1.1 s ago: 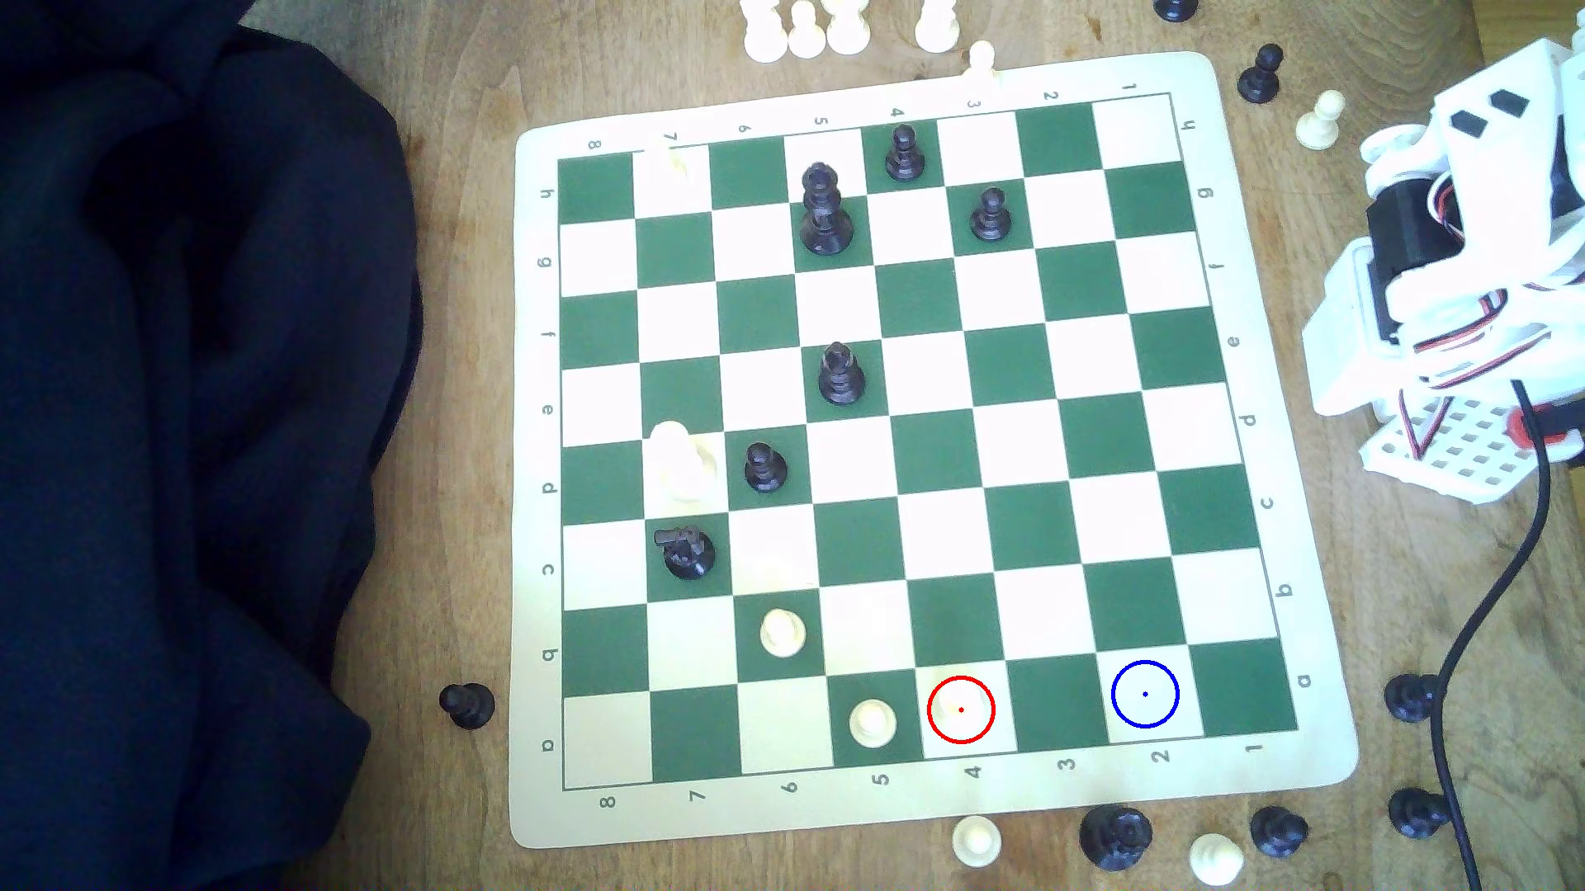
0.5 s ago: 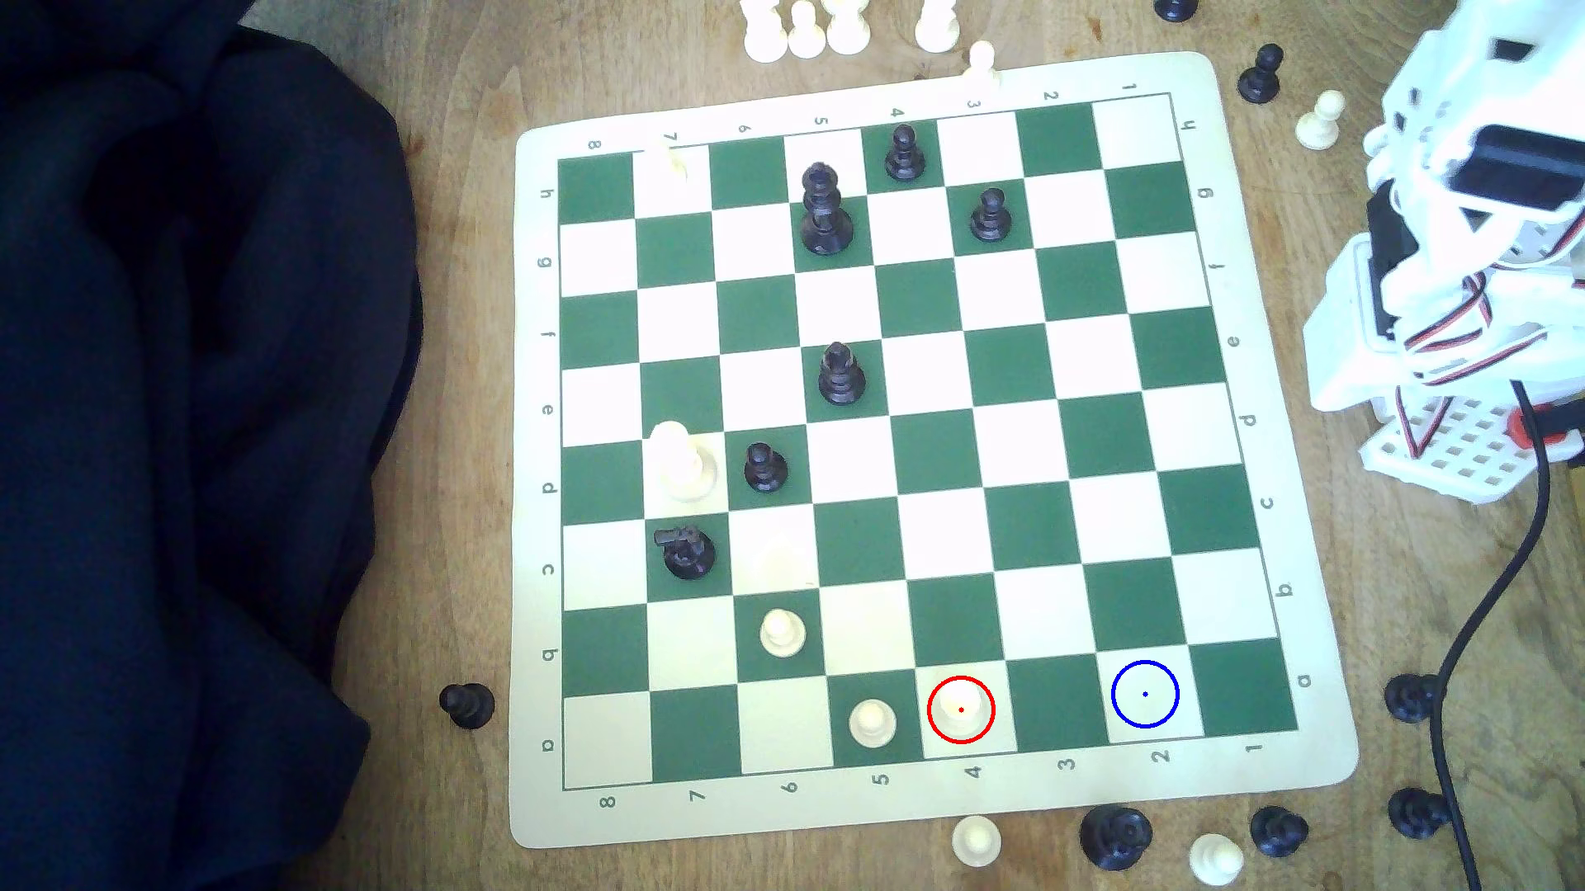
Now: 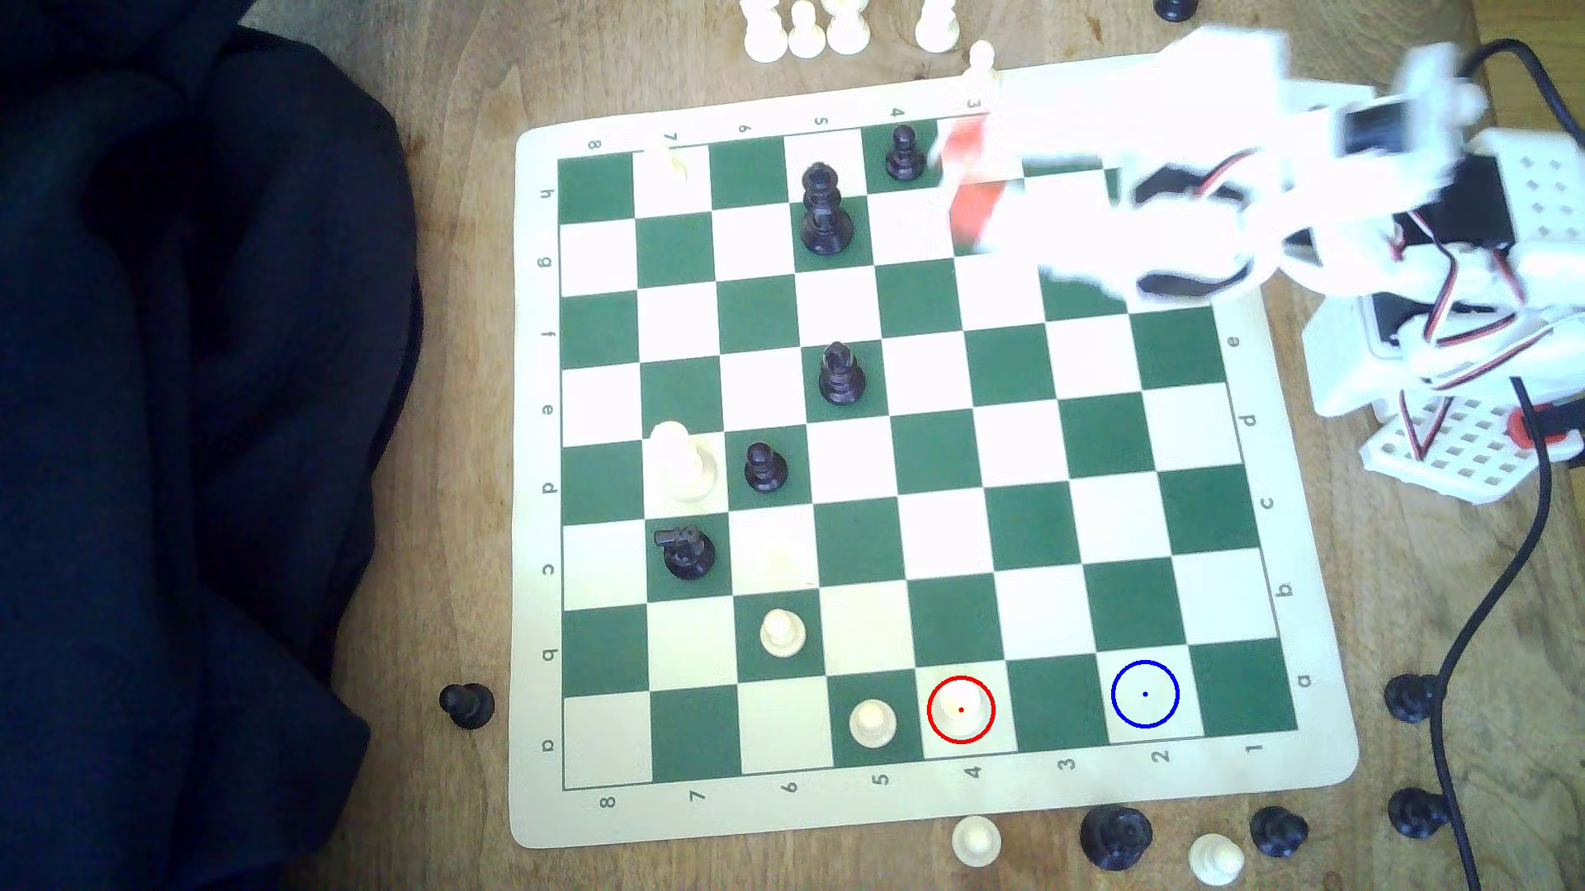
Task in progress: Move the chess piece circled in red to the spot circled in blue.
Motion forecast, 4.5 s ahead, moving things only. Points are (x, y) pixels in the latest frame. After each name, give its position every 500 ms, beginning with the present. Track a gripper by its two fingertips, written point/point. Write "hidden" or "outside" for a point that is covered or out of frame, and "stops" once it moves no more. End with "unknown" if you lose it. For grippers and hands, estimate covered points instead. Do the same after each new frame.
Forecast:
gripper: (938, 153)/(937, 172) (971, 449)/(1000, 499) (992, 591)/(1028, 630) (952, 678)/(987, 716) (927, 699)/(960, 735) (938, 691)/(950, 705) (963, 679)/(977, 693) (1126, 685)/(1141, 697) (1129, 704)/(1144, 714) (1131, 711)/(1145, 721)

